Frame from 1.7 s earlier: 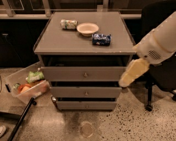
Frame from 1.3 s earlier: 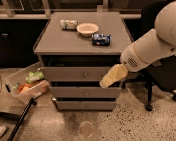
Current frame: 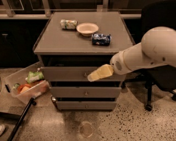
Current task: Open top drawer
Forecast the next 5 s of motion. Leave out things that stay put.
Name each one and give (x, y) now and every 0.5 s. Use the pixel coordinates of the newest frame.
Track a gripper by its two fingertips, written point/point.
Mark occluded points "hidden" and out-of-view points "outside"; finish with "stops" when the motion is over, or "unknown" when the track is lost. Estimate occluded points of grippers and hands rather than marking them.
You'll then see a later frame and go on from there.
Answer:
robot gripper with yellow fingers: (89, 79)/(116, 54) (78, 77)/(106, 59) (76, 70)/(97, 62) (80, 68)/(83, 67) (80, 68)/(83, 67) (77, 66)/(80, 66) (74, 64)/(76, 63) (70, 62)/(73, 61) (67, 60)/(69, 60) (66, 59)/(69, 59) (66, 61)/(69, 61)

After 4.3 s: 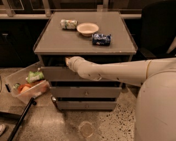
gray top drawer: (85, 70) (85, 70) (85, 70) (85, 70) (85, 71) (85, 73) (85, 75) (84, 75) (85, 76) (85, 77) (85, 78)
robot gripper with yellow fingers: (66, 59)/(68, 59) (66, 61)/(69, 60) (67, 62)/(69, 62) (68, 63)/(70, 63) (70, 66)/(73, 66) (73, 69)/(75, 69) (73, 71)/(76, 70) (75, 73)/(78, 72) (76, 73)/(78, 73) (76, 74)/(79, 74) (77, 76)/(79, 76)

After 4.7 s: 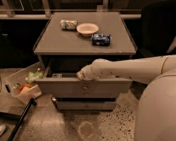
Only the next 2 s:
gray top drawer: (85, 78) (85, 79) (85, 81) (85, 84) (84, 89)
robot gripper with yellow fingers: (77, 75)/(79, 75) (78, 77)/(80, 77) (76, 82)/(78, 81) (77, 88)/(79, 87) (86, 96)/(88, 96)

